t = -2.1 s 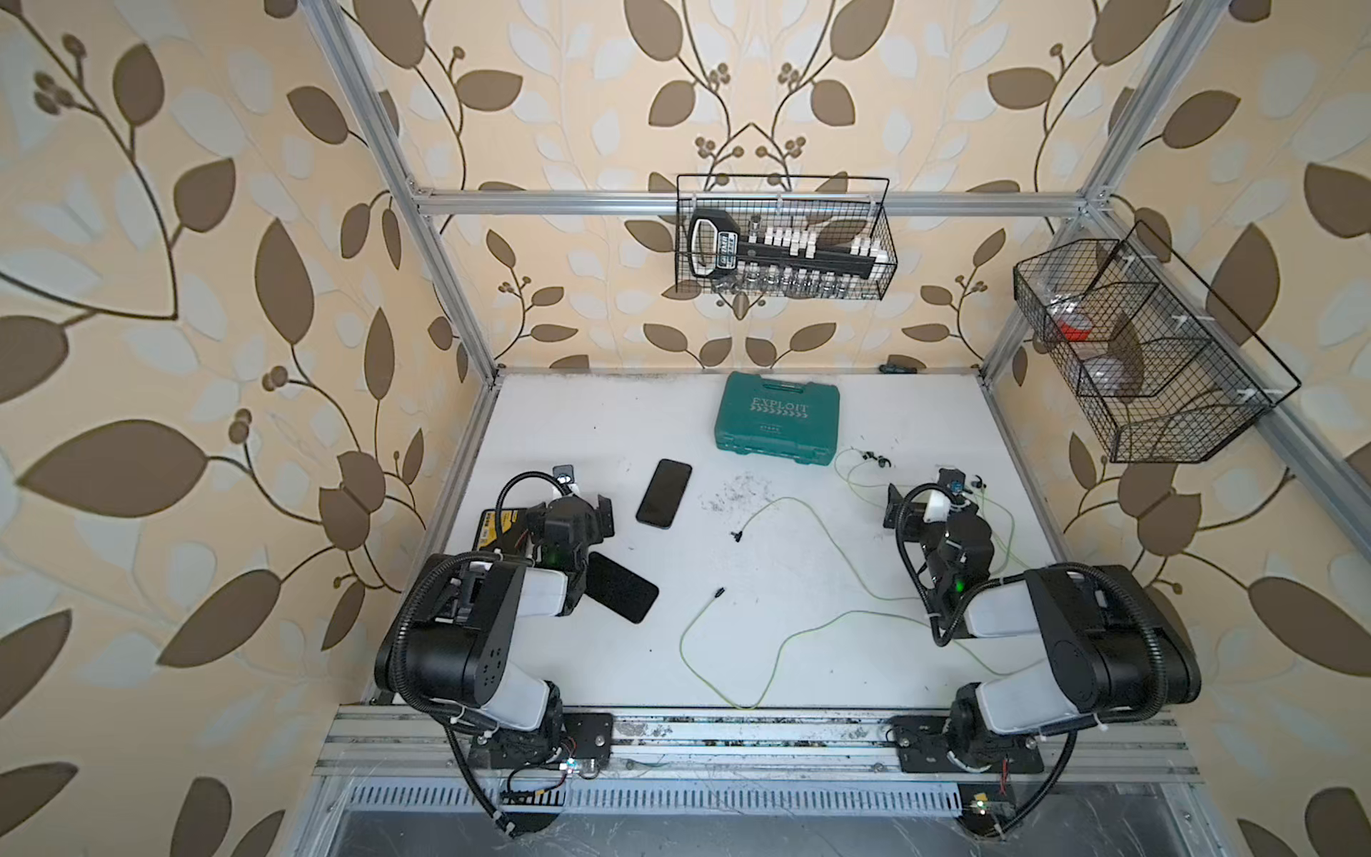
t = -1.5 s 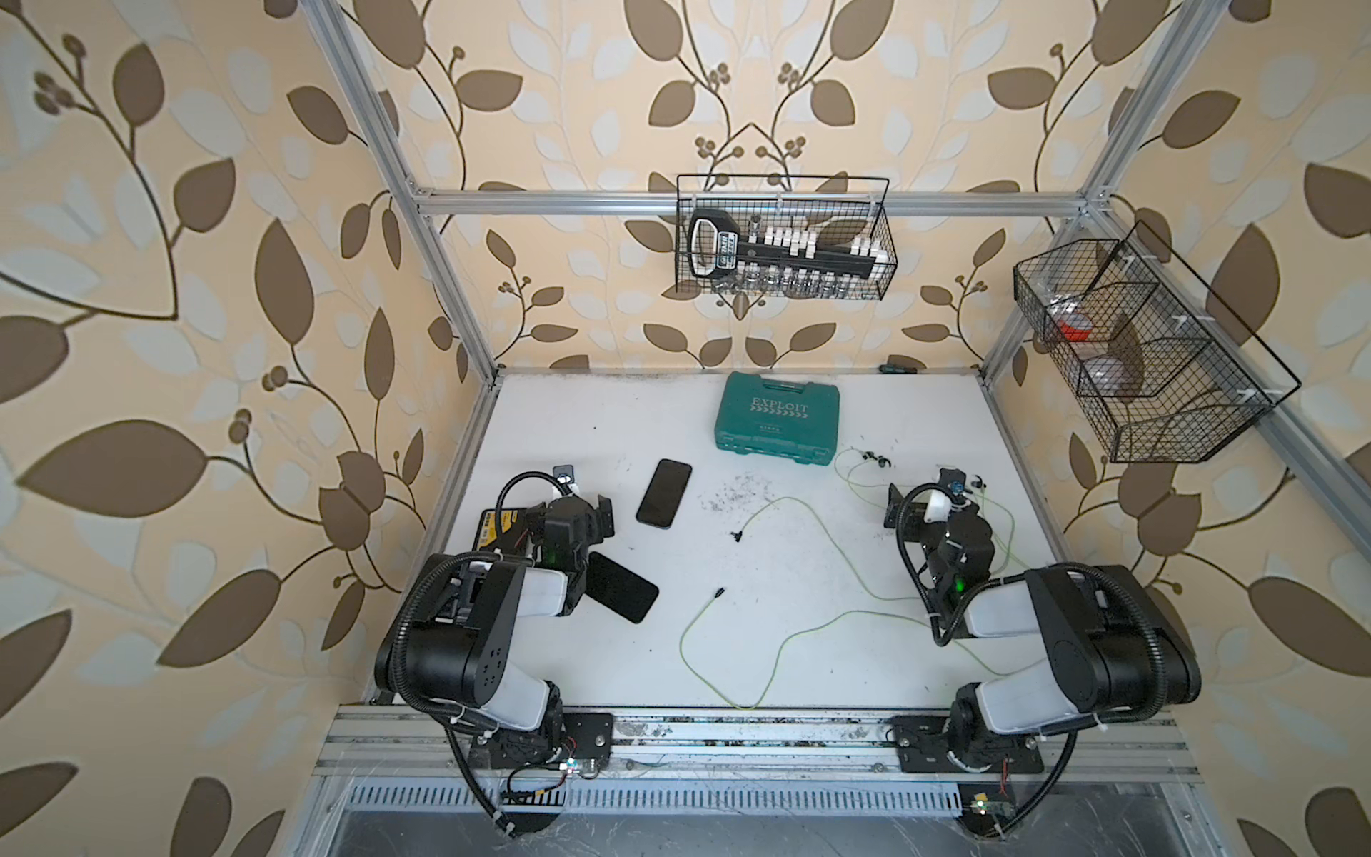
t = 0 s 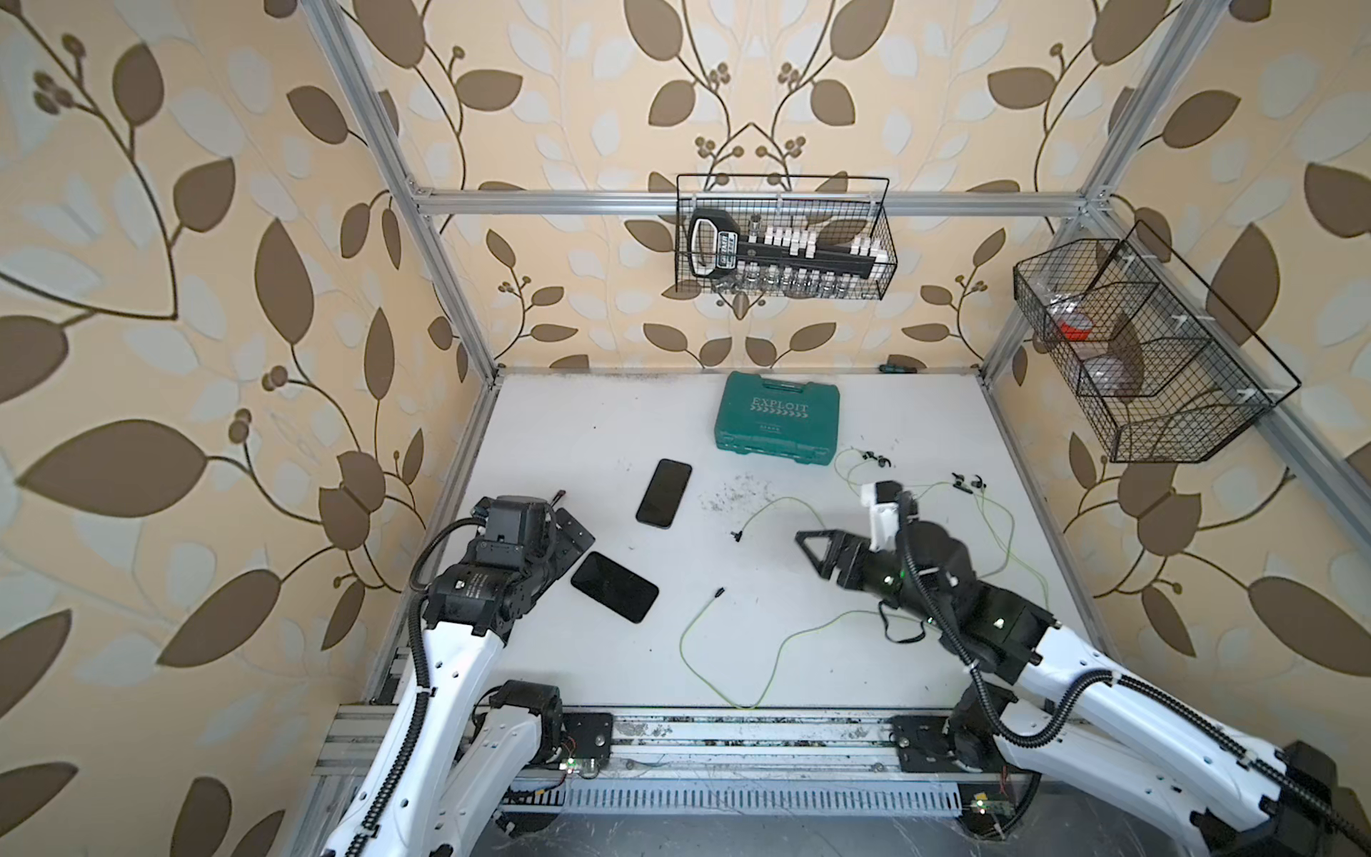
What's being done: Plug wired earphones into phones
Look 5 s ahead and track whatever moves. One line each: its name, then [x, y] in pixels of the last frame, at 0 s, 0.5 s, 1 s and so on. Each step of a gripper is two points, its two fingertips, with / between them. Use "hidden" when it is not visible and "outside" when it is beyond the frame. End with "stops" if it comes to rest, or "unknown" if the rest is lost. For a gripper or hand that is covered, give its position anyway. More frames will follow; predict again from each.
green wired earphones: [863, 613] [863, 613] [863, 613] [863, 613] [863, 613] [864, 613] [868, 611] [883, 605] [892, 594] stops
robot's left gripper: [538, 574]/[580, 529] [544, 601]/[583, 553] [544, 607]/[581, 558] [539, 613]/[577, 563] [539, 613]/[576, 563] [536, 613]/[573, 563] [537, 608]/[577, 561] [576, 591]/[611, 552] [667, 538]/[692, 535] [727, 539]/[747, 566] [747, 533]/[760, 551]
robot's right gripper: [799, 537]/[828, 544] [724, 609]/[750, 616] [701, 586]/[721, 594] [712, 585]/[729, 593] [715, 588]/[727, 594] [718, 590]/[723, 593] [721, 580]/[723, 581] [769, 540]/[770, 539] [783, 522]/[784, 521] [765, 501]/[766, 499] [751, 510]/[752, 509]

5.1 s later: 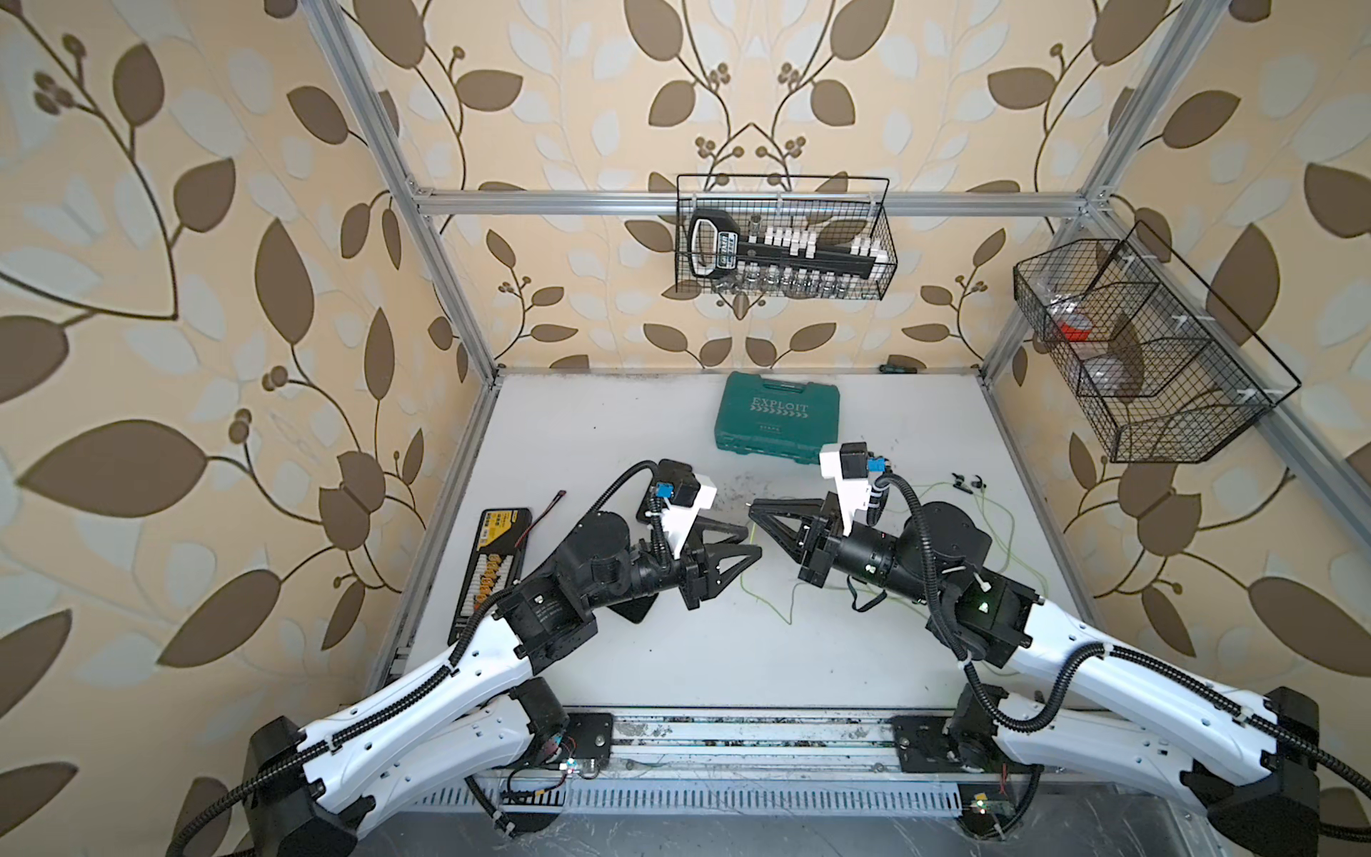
robot's left gripper: [747, 532]/[760, 550] [754, 541]/[755, 542] [755, 541]/[756, 542] [754, 542]/[754, 544] [755, 545]/[755, 546] [756, 547]/[757, 548] [740, 531]/[759, 556] [643, 537]/[699, 543] [569, 566]/[624, 537] [589, 601]/[630, 559] [600, 609]/[632, 563]
robot's right gripper: [751, 510]/[752, 509] [749, 521]/[760, 501] [760, 519]/[767, 503] [753, 517]/[759, 508] [752, 513]/[756, 506] [752, 509]/[754, 506] [755, 507]/[756, 506] [788, 514]/[789, 514] [780, 565]/[781, 565] [775, 571]/[776, 571] [764, 582]/[766, 581]

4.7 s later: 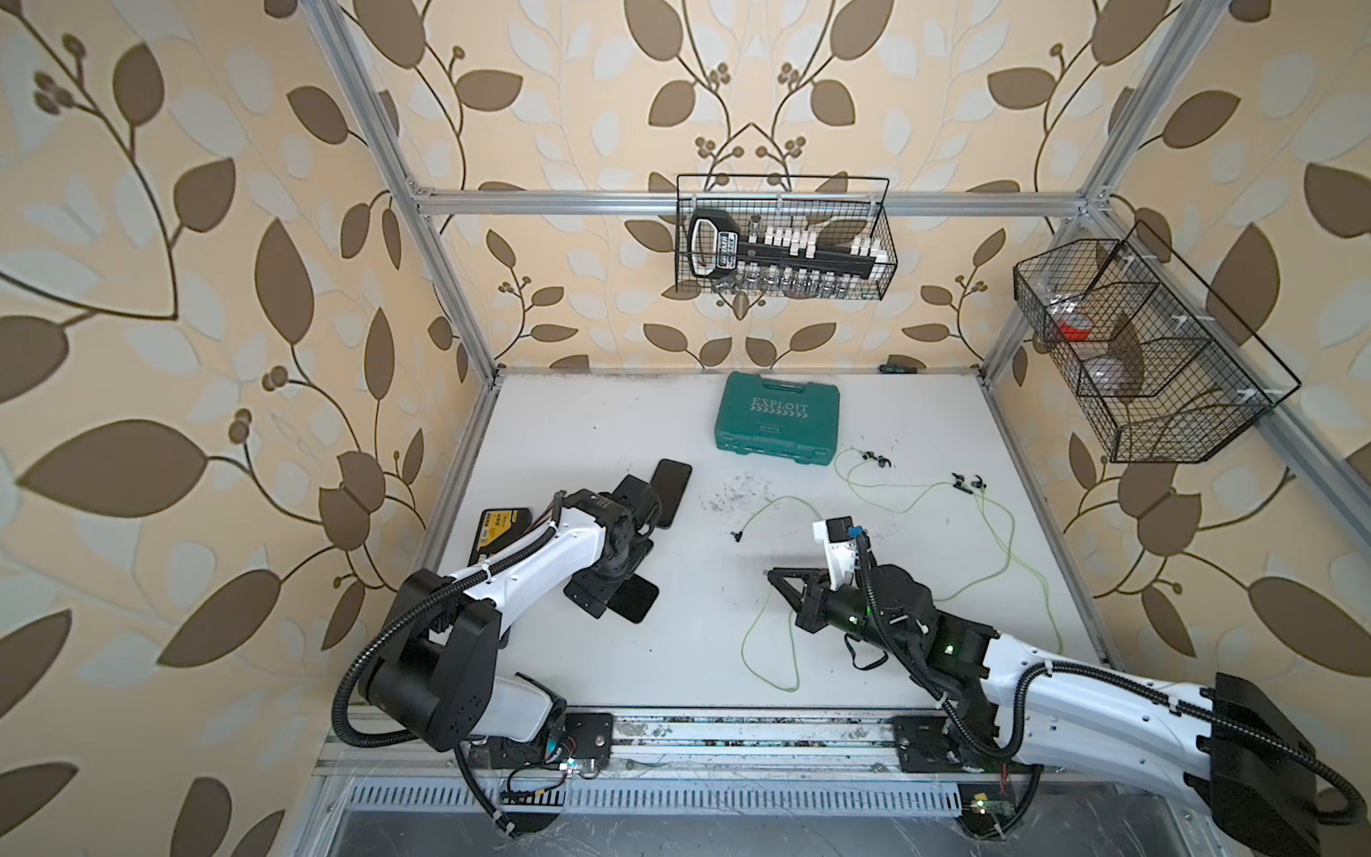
green wired earphones: [889, 606] [887, 608] [885, 610] [883, 611] [878, 612] [872, 613] [867, 611] [862, 607] stops
robot's left gripper: [594, 605]/[629, 559] [603, 613]/[634, 567] [610, 611]/[637, 568] [616, 605]/[637, 571] [620, 604]/[639, 570] [630, 597]/[645, 560] stops
robot's right gripper: [771, 575]/[772, 575] [761, 587]/[762, 586] [757, 591]/[758, 590] [749, 597]/[750, 596] [733, 615]/[734, 614] [717, 621]/[718, 621] [691, 600]/[693, 599] [680, 589]/[681, 588] [673, 586]/[674, 585] stops

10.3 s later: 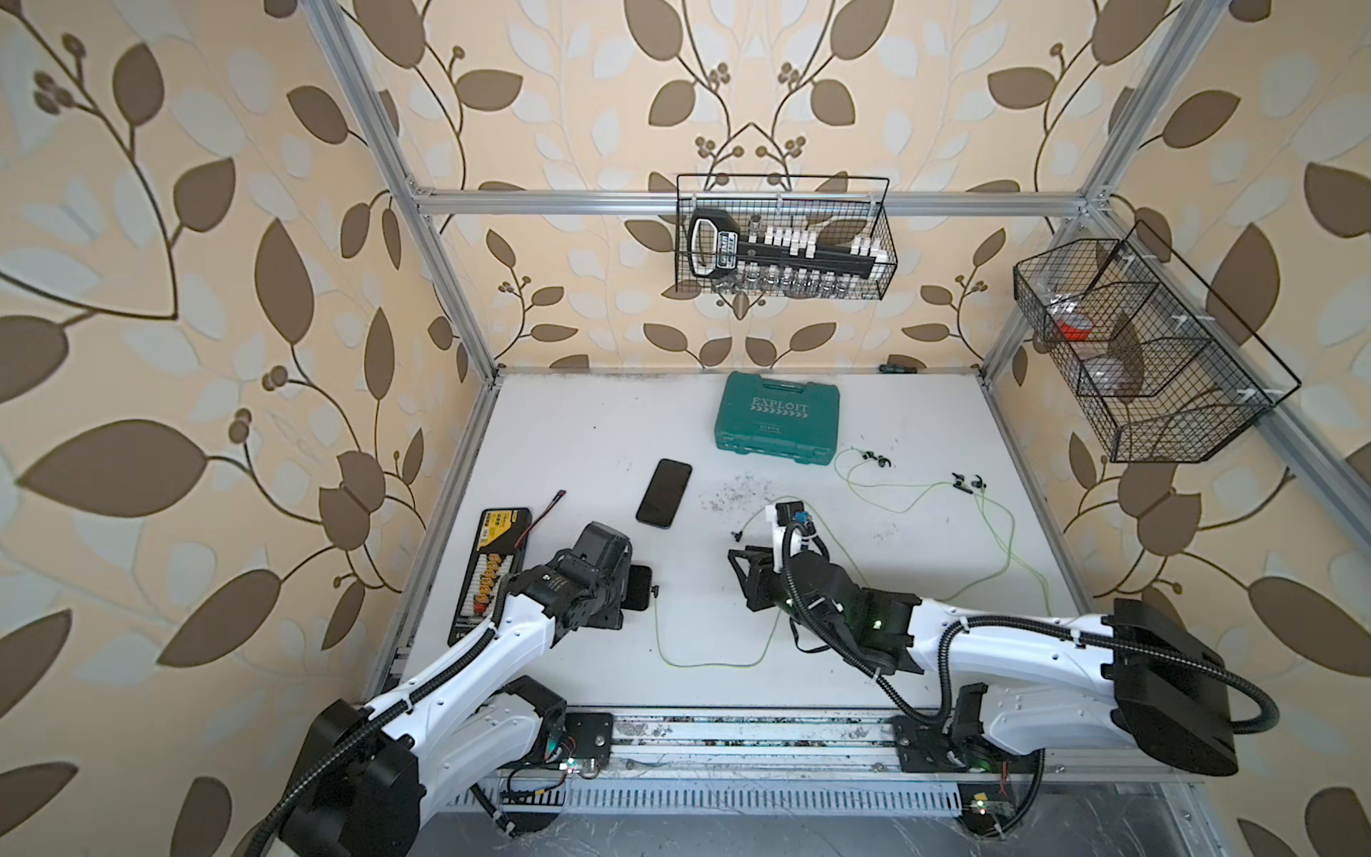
robot's left gripper: [615, 605]/[620, 564] [608, 616]/[613, 576] [608, 618]/[613, 561] [581, 600]/[605, 547] [575, 597]/[611, 554] [581, 590]/[620, 554] [581, 589]/[620, 555] [606, 570]/[641, 546] [625, 562]/[658, 546] stops
robot's right gripper: [730, 554]/[745, 551] [772, 557]/[788, 556] [776, 560]/[792, 558] [784, 525]/[799, 526] [755, 516]/[769, 519] [746, 514]/[759, 517] [737, 513]/[738, 513] [749, 522]/[751, 522] [754, 506]/[773, 509] [791, 496]/[813, 509] [780, 484]/[801, 488]

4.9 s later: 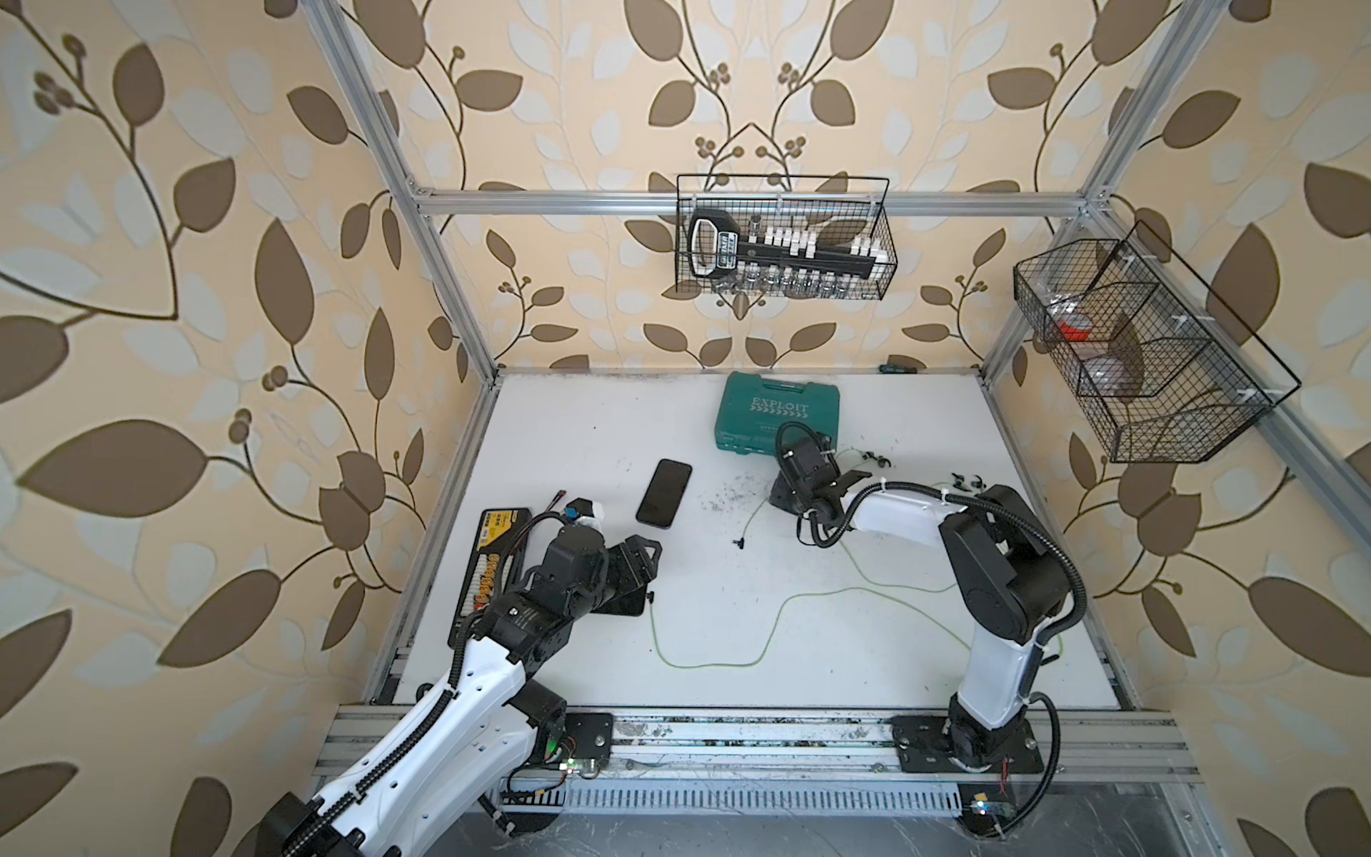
robot's left gripper: [625, 562]/[659, 547] [626, 561]/[661, 547] [631, 550]/[668, 538] [629, 544]/[667, 534] [641, 513]/[680, 524] [649, 502]/[691, 524] [650, 506]/[693, 528] [653, 507]/[696, 529] [663, 520]/[699, 549] [674, 516]/[698, 563] [684, 521]/[701, 567]
robot's right gripper: [779, 489]/[799, 497] [789, 472]/[799, 465] [799, 497]/[803, 493] [797, 502]/[798, 501] [792, 501]/[793, 500] [791, 500]/[807, 487] [799, 502]/[809, 495] [805, 499]/[806, 498] [800, 467]/[802, 466] stops

